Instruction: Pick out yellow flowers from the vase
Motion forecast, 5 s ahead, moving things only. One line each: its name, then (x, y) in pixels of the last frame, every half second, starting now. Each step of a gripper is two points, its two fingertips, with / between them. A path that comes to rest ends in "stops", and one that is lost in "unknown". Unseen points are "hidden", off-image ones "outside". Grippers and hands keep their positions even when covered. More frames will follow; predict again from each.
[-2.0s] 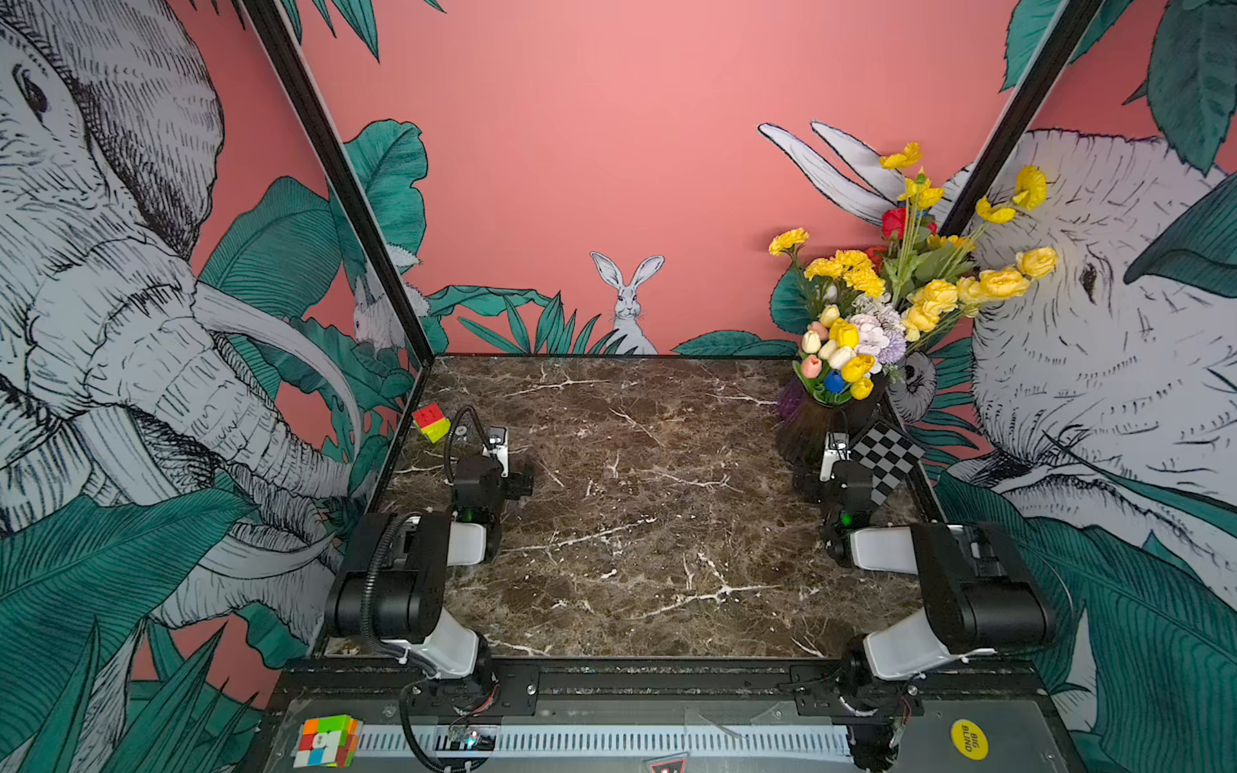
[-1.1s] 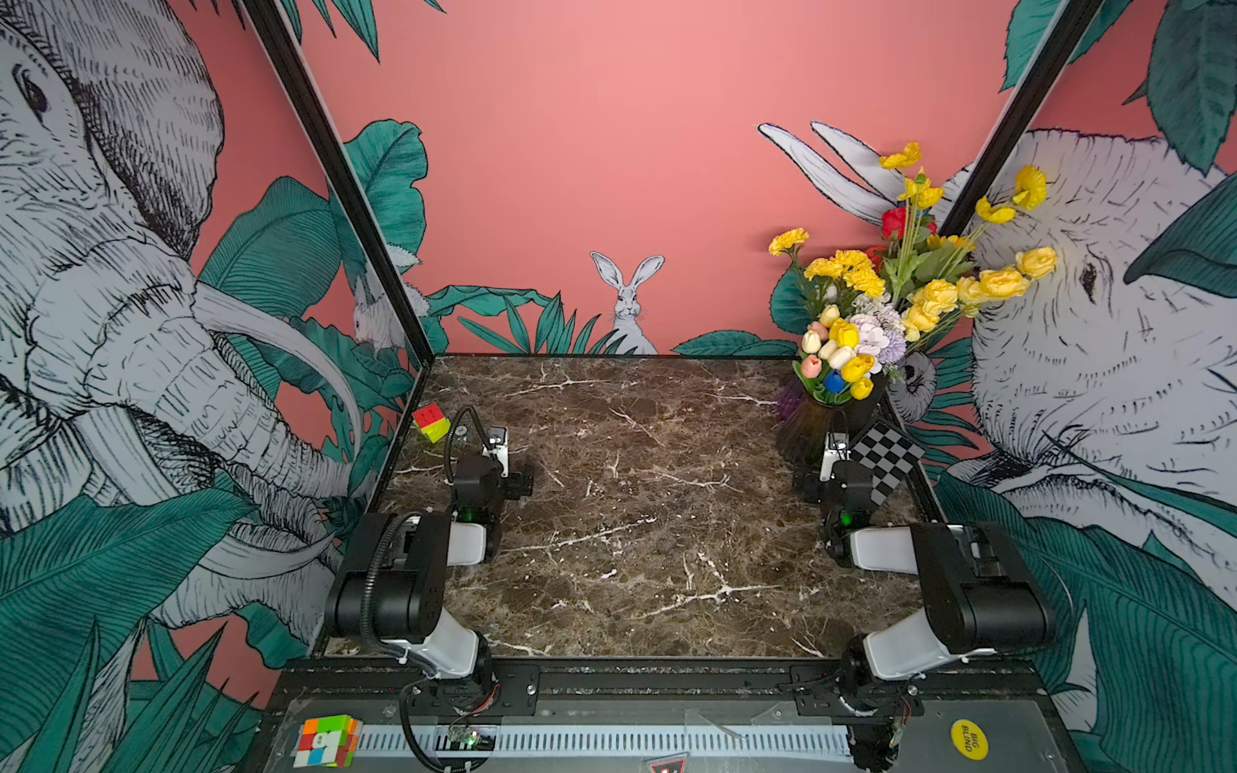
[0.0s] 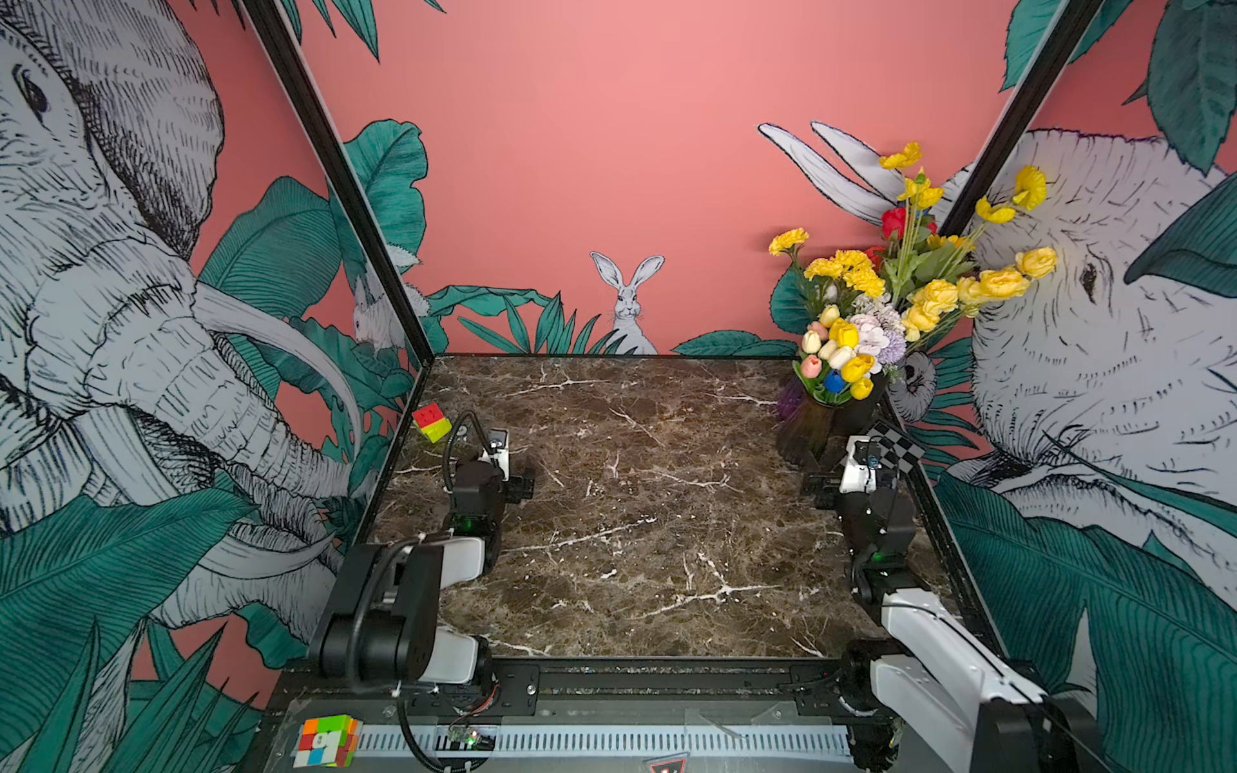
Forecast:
brown vase of tulips: (812, 419) (812, 419) (812, 419) (812, 419) (812, 419) (806, 415) (806, 419) (759, 426) (720, 431) (687, 434) (653, 437)
yellow tulip: (841, 406) (841, 406) (841, 406) (841, 406) (841, 406) (835, 400) (839, 404) (789, 407) (748, 409) (712, 411) (675, 413)
yellow tulip: (835, 390) (835, 390) (835, 390) (835, 390) (835, 390) (829, 386) (833, 390) (783, 397) (741, 402) (705, 405) (668, 408)
orange-yellow tulip: hidden hidden hidden hidden (841, 383) (835, 381) (839, 385) (786, 389) (743, 391) (706, 392) (668, 394)
robot's left gripper: (482, 454)/(527, 459) (475, 448)/(522, 438) (520, 477)/(561, 477) stops
robot's right gripper: (808, 451)/(858, 452) (826, 444)/(873, 455) (804, 438)/(850, 445) (800, 407)/(845, 408) (803, 394)/(843, 394) (800, 393)/(830, 392) (799, 397)/(825, 397) (754, 405)/(780, 401) (684, 415)/(707, 406) (626, 421)/(648, 408) (618, 420)/(655, 397)

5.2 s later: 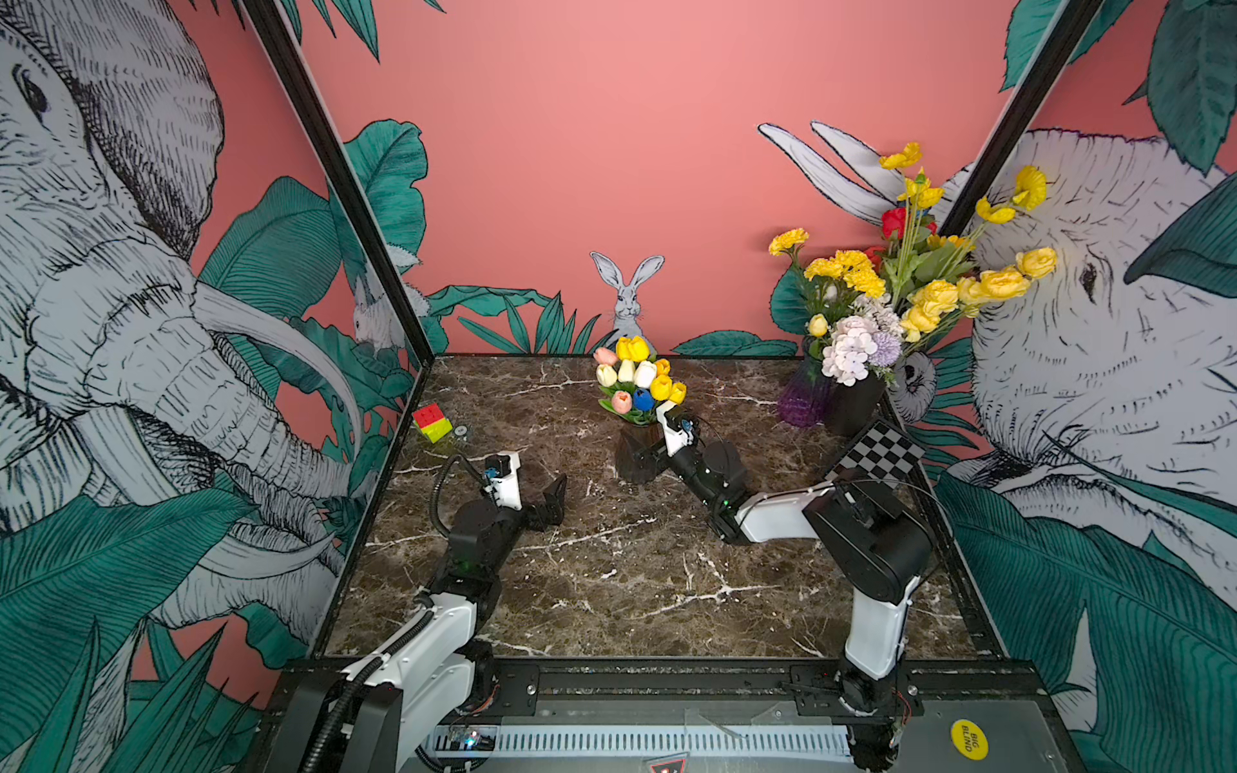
yellow tulip: (661, 414) (661, 414) (661, 414) (661, 414) (662, 413) (667, 407) (681, 393) (709, 376) (766, 383) (738, 462) (690, 494)
robot's left gripper: (523, 472)/(565, 477) (543, 472)/(583, 484) (551, 475)/(590, 489) (551, 475)/(590, 489) (551, 474)/(590, 489) (551, 472)/(590, 487) (551, 472)/(590, 486) (549, 473)/(588, 487) (546, 472)/(585, 483) (614, 479)/(650, 513) (660, 509)/(682, 541)
robot's right gripper: (621, 430)/(658, 405) (660, 429)/(687, 412) (664, 414)/(677, 406) (661, 410)/(666, 407) (660, 406)/(663, 404) (666, 402)/(666, 402) (683, 385)/(683, 385) (722, 358)/(722, 358) (788, 362)/(788, 362) (757, 449)/(757, 449) (691, 473)/(691, 473)

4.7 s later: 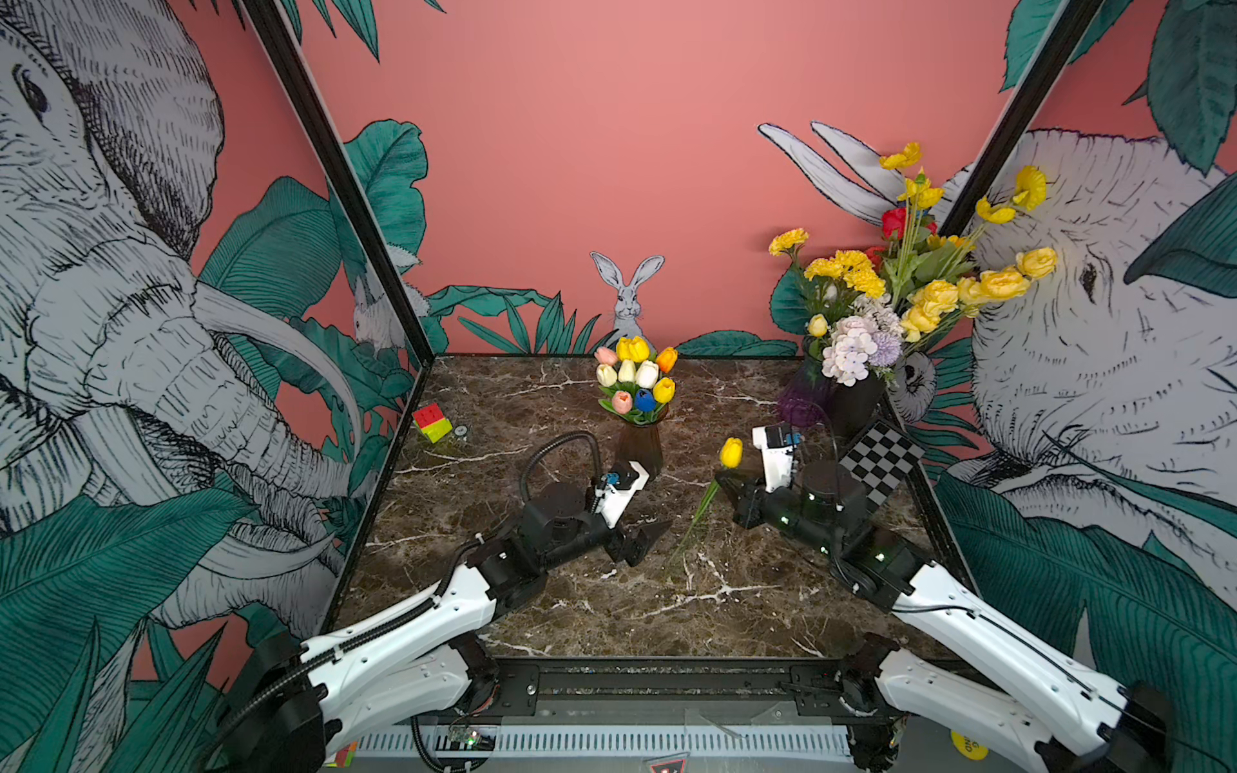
yellow tulip: (705, 499) (680, 491) (682, 491) (673, 450) (504, 383) (478, 441) (476, 492) (462, 504) stops
robot's left gripper: (639, 485)/(670, 521) (665, 519)/(681, 542) (673, 532)/(674, 533) (654, 500)/(654, 501) (508, 451)/(509, 451) (484, 508)/(485, 508) (486, 537)/(486, 537) (465, 542)/(468, 542) (437, 513)/(464, 506) (468, 472)/(500, 467) (476, 465)/(507, 462)
robot's right gripper: (718, 472)/(718, 472) (689, 469)/(689, 469) (694, 468)/(694, 468) (742, 470)/(767, 449) (786, 471)/(823, 455) (771, 483)/(807, 469) (776, 486)/(814, 472) (776, 487)/(813, 473) (745, 494)/(778, 477) (683, 463)/(697, 452) (658, 422)/(667, 416)

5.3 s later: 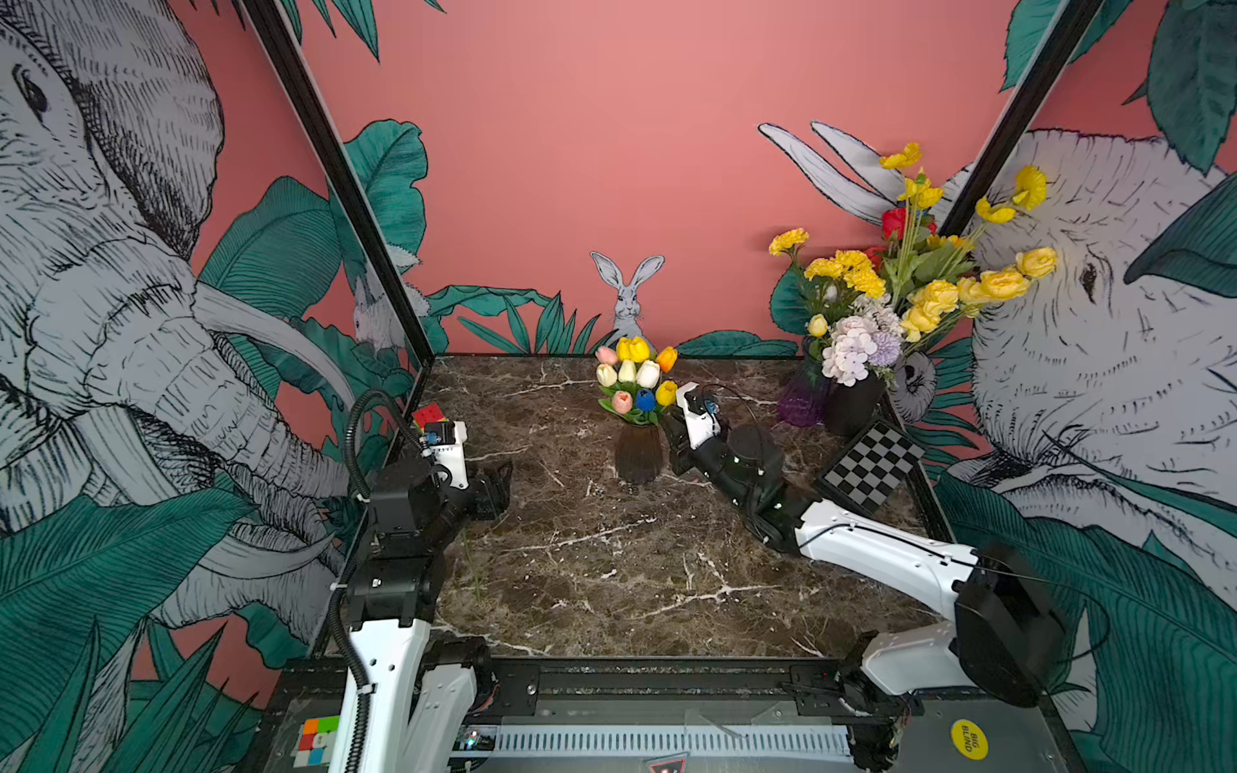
yellow tulip: (655, 412) (655, 412) (655, 410) (700, 410) (752, 410) (800, 412) (755, 441) (709, 471) (698, 479) (626, 440) (536, 391)
robot's left gripper: (479, 465)/(511, 462) (479, 465)/(511, 462) (479, 465)/(511, 462) (481, 464)/(517, 462) (488, 462)/(523, 461) (505, 463)/(537, 464) (605, 479)/(632, 506) (652, 498)/(670, 522) (668, 517)/(671, 522) (669, 519)/(669, 520) (563, 455)/(563, 455)
robot's right gripper: (656, 414)/(664, 409) (651, 408)/(658, 404) (653, 401)/(653, 401) (665, 391)/(665, 391) (723, 375)/(723, 375) (799, 399)/(799, 399) (753, 446)/(753, 446) (709, 463)/(709, 463) (702, 467)/(702, 467) (707, 471)/(715, 464) (795, 459)/(824, 453)

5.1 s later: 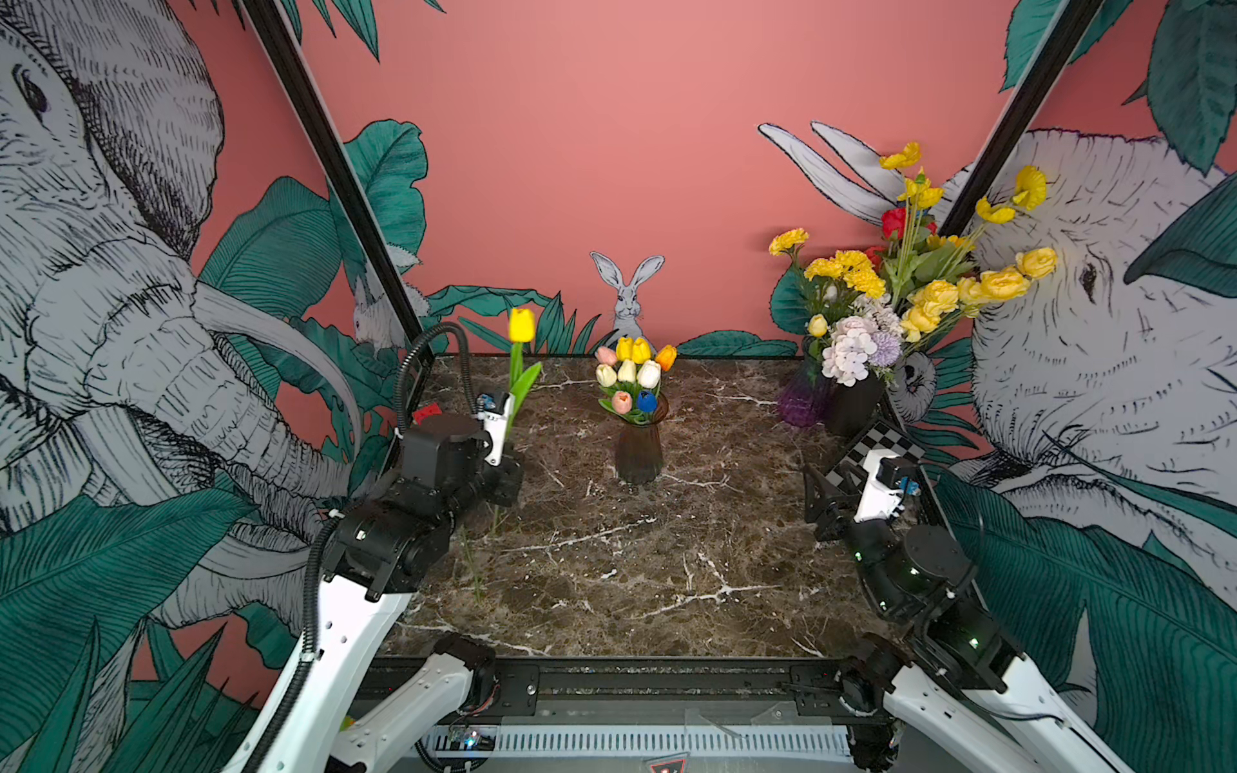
yellow tulip: (518, 381) (501, 434) (487, 478) (468, 497) (458, 501) stops
robot's left gripper: (518, 447)/(519, 447) (489, 491)/(490, 491) (488, 532)/(488, 532) (481, 538)/(481, 538) (455, 543)/(471, 538) (460, 513)/(488, 506) (465, 487)/(499, 479) stops
robot's right gripper: (803, 463)/(834, 461) (814, 477)/(848, 479) (805, 487)/(841, 488) (801, 485)/(837, 484) (796, 485)/(832, 484) (747, 473)/(776, 464) (683, 423)/(704, 415) (660, 388)/(678, 381) (651, 381)/(663, 376) (652, 372)/(657, 370) (653, 370)/(653, 370)

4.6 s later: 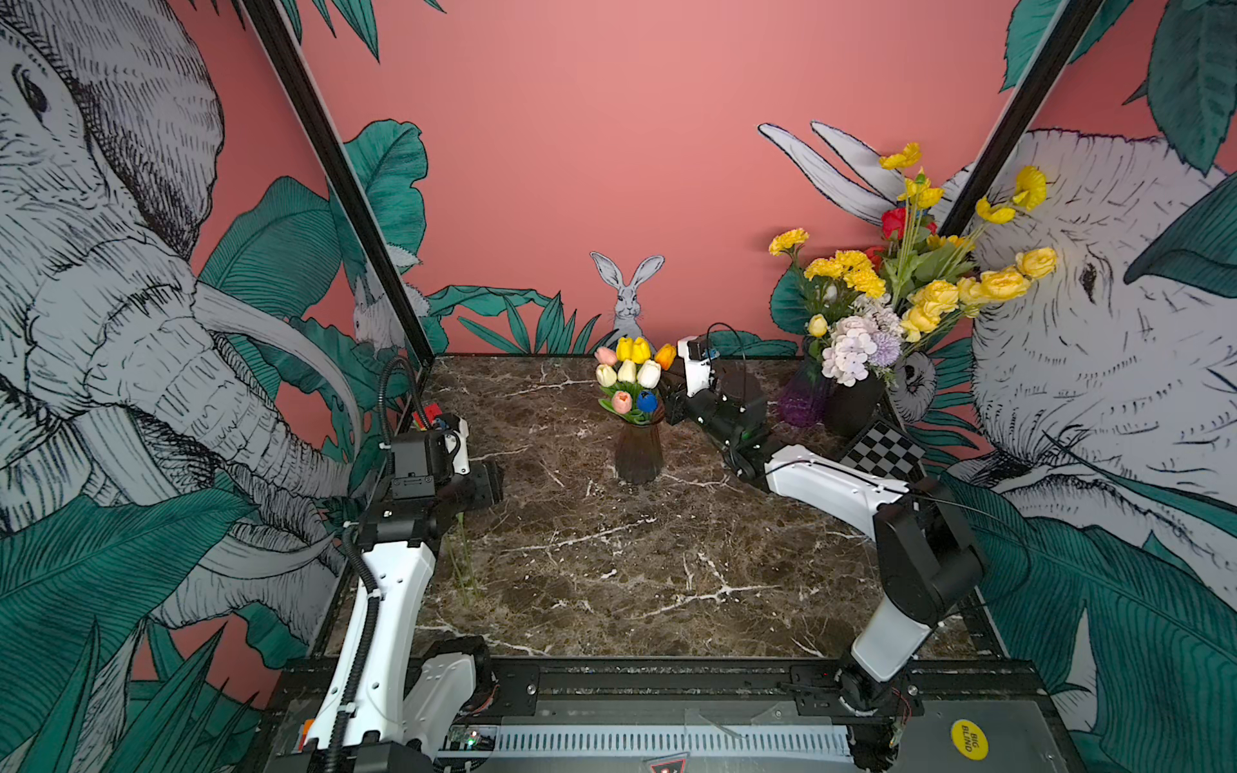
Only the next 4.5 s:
orange-yellow tulip: (657, 390) (657, 386) (677, 369) (741, 370) (746, 421) (728, 459) (719, 466) (711, 474) (651, 434) (548, 427)
robot's left gripper: (470, 479)/(502, 472) (469, 479)/(501, 472) (466, 479)/(500, 471) (489, 463)/(521, 460) (608, 470)/(633, 496) (680, 498)/(696, 521) (701, 520)/(705, 527) (699, 519)/(699, 519) (647, 487)/(647, 487) (504, 458)/(504, 459)
robot's right gripper: (652, 372)/(656, 371) (654, 369)/(654, 369) (679, 350)/(680, 350) (745, 342)/(745, 342) (768, 390)/(768, 390) (708, 457)/(708, 457) (710, 451)/(710, 451) (717, 449)/(717, 449) (749, 454)/(771, 443) (772, 460)/(805, 453)

